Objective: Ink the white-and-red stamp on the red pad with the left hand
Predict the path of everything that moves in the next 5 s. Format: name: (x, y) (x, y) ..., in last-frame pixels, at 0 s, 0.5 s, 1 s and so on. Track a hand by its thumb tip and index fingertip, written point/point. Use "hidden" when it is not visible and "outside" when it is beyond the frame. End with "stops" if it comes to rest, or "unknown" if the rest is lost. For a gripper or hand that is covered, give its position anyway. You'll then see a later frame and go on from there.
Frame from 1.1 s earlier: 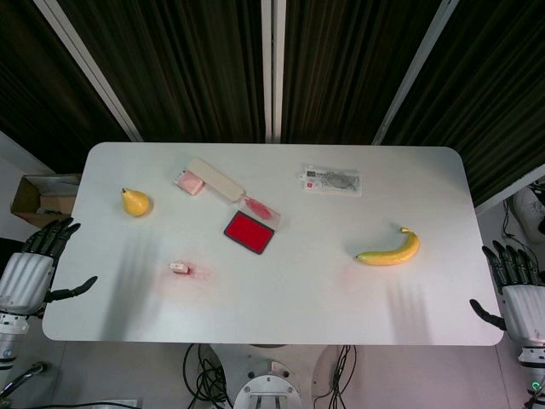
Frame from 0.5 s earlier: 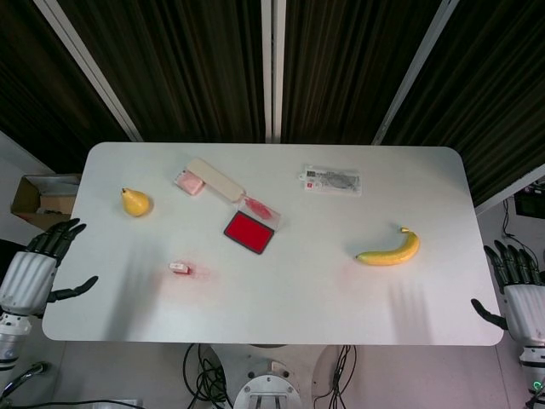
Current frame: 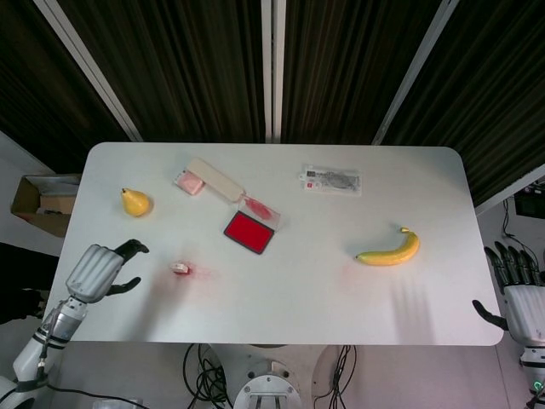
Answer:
white-and-red stamp: (180, 268) (180, 268) (180, 268) (180, 268) (180, 269) (184, 267) (204, 253) (239, 235) (250, 231) (246, 232) (219, 236)
left robot hand: (140, 279)/(148, 251) (175, 281)/(190, 250) (176, 280)/(186, 257) (178, 273)/(185, 259) (179, 273)/(185, 260) (183, 271)/(187, 260) (203, 257)/(206, 245) (239, 240)/(242, 228) (251, 236)/(255, 224) (248, 236)/(251, 225) (220, 240)/(223, 229)
right robot hand: (474, 301)/(486, 248) (478, 301)/(491, 248) (478, 299)/(492, 247) (480, 299)/(495, 246) (478, 299)/(492, 247) (478, 300)/(492, 247) (478, 299)/(493, 246) (483, 299)/(498, 246) (485, 299)/(500, 246) (482, 300)/(497, 246) (481, 298)/(495, 246)

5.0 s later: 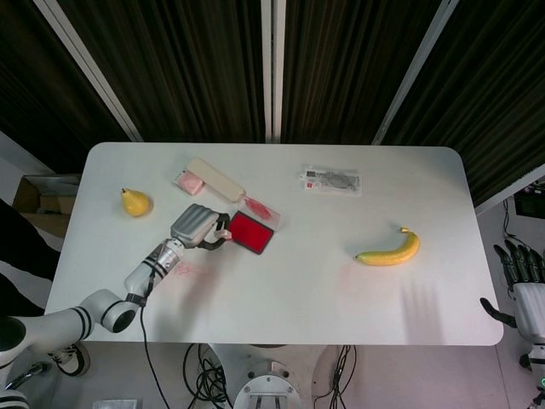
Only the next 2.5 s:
white-and-red stamp: (222, 234) (177, 260) stops
left robot hand: (223, 239)/(226, 228) (176, 265)/(179, 254) (177, 269)/(179, 258) (175, 266)/(187, 251) (160, 263)/(165, 236) (129, 255)/(119, 210)

